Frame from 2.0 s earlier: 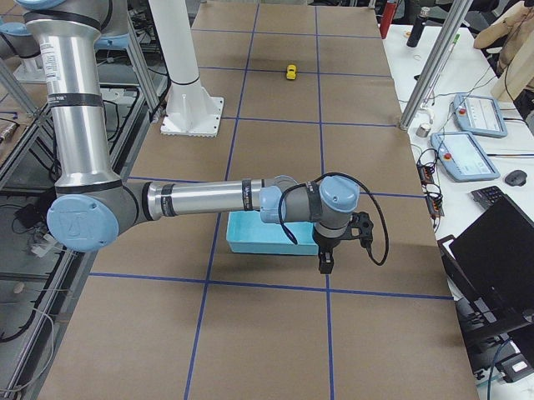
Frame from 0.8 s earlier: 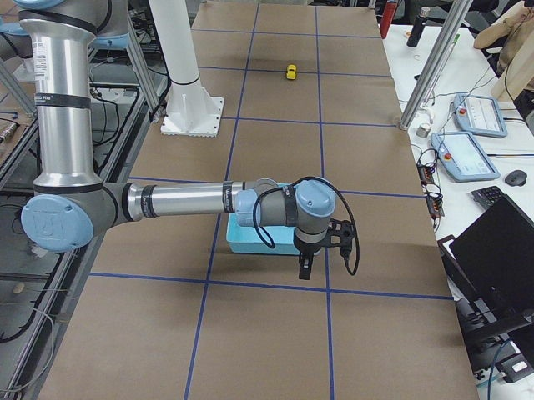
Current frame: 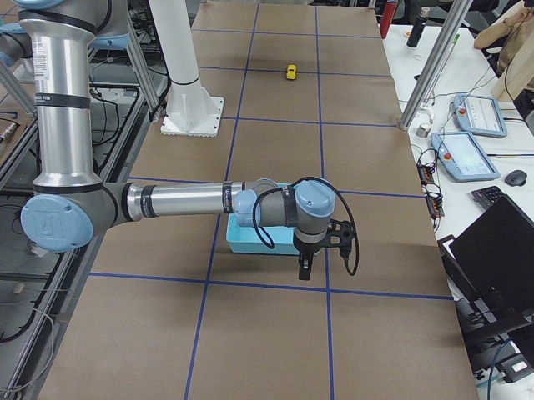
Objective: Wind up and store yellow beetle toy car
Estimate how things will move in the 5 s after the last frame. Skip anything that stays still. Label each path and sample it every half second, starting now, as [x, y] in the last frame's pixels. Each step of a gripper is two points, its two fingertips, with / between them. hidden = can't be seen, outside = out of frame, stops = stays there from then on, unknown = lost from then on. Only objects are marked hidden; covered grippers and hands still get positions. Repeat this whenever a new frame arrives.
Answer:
robot's left gripper: outside outside outside outside/[302, 5] [311, 9]/[303, 15] [312, 26]/[301, 32] [306, 44]/[292, 49] [301, 55]/[286, 58] [299, 62]/[283, 63] [299, 65]/[283, 65] [300, 69]/[285, 70]

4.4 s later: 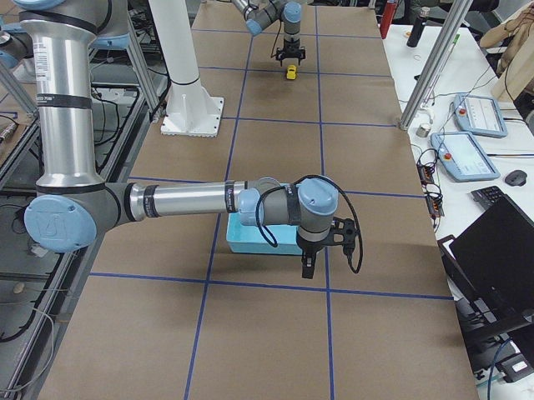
robot's left gripper: [299, 64]/[283, 65] [301, 69]/[285, 69] [300, 71]/[284, 71] [299, 72]/[284, 72] [295, 74]/[286, 74] [292, 74]/[291, 74] [298, 70]/[296, 70] [298, 70]/[296, 70] [295, 72]/[293, 72] stops

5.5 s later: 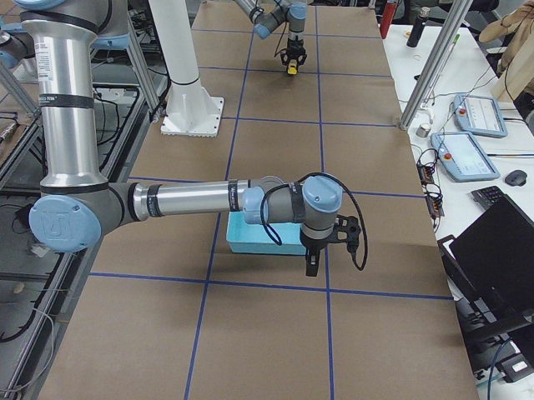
yellow beetle toy car: [292, 68] [290, 68] [290, 66] [289, 65] [289, 64] [289, 63] [289, 62] [288, 61] stops

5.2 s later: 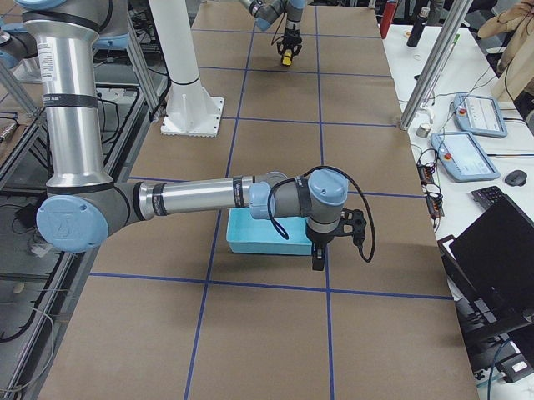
yellow beetle toy car: [287, 57] [287, 57] [287, 57] [287, 63] [286, 81] [288, 135] hidden hidden hidden hidden hidden
robot's left gripper: [287, 62]/[286, 62] [287, 62]/[286, 61] [288, 61]/[286, 61] [289, 61]/[285, 60] [295, 59]/[280, 58] [298, 56]/[283, 55] [305, 45]/[292, 47] [312, 32]/[302, 37] [315, 18]/[309, 24] [312, 2]/[311, 9] outside
robot's right gripper: [316, 238]/[316, 267] [317, 238]/[316, 266] [317, 238]/[317, 266] [318, 238]/[318, 266] [318, 238]/[318, 267] [318, 238]/[318, 267] [318, 238]/[318, 267] [318, 238]/[318, 266] [320, 235]/[320, 263] [325, 222]/[330, 248] [325, 205]/[335, 229]

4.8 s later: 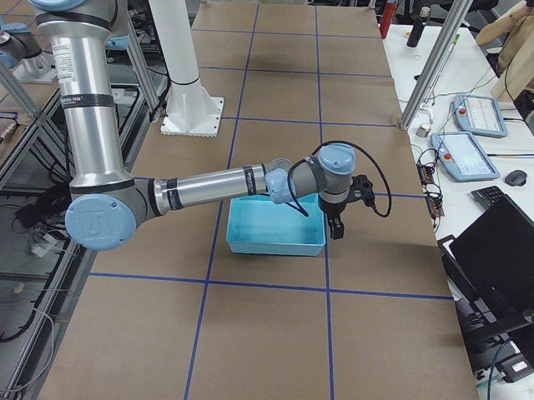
robot's right gripper: [326, 211]/[334, 236] [323, 192]/[335, 212] [317, 172]/[332, 186] [302, 155]/[320, 167] [280, 154]/[300, 161] [279, 164]/[300, 168] [280, 169]/[301, 172] [281, 178]/[302, 179] [279, 182]/[300, 183] [283, 185]/[295, 186] [285, 177]/[296, 177]

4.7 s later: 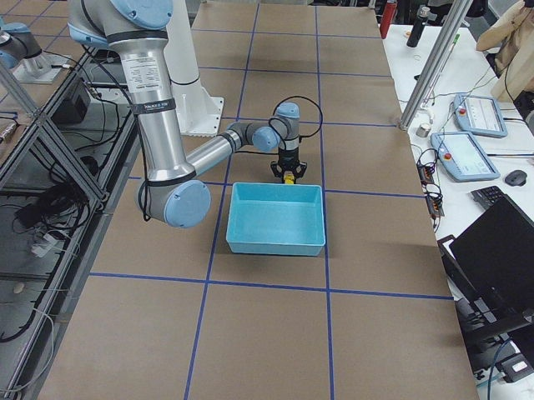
yellow beetle toy car: [289, 181] [286, 190] [283, 199] [280, 209] [278, 219] [276, 228] [278, 230] hidden hidden hidden hidden
robot's right gripper: [284, 185]/[295, 185] [285, 166]/[296, 167] [283, 169]/[295, 170] [275, 207]/[287, 207] [271, 225]/[283, 226] [271, 224]/[283, 225] [268, 219]/[292, 223] [268, 244]/[291, 261] [262, 264]/[269, 295] [272, 263]/[269, 295] [283, 268]/[273, 298]

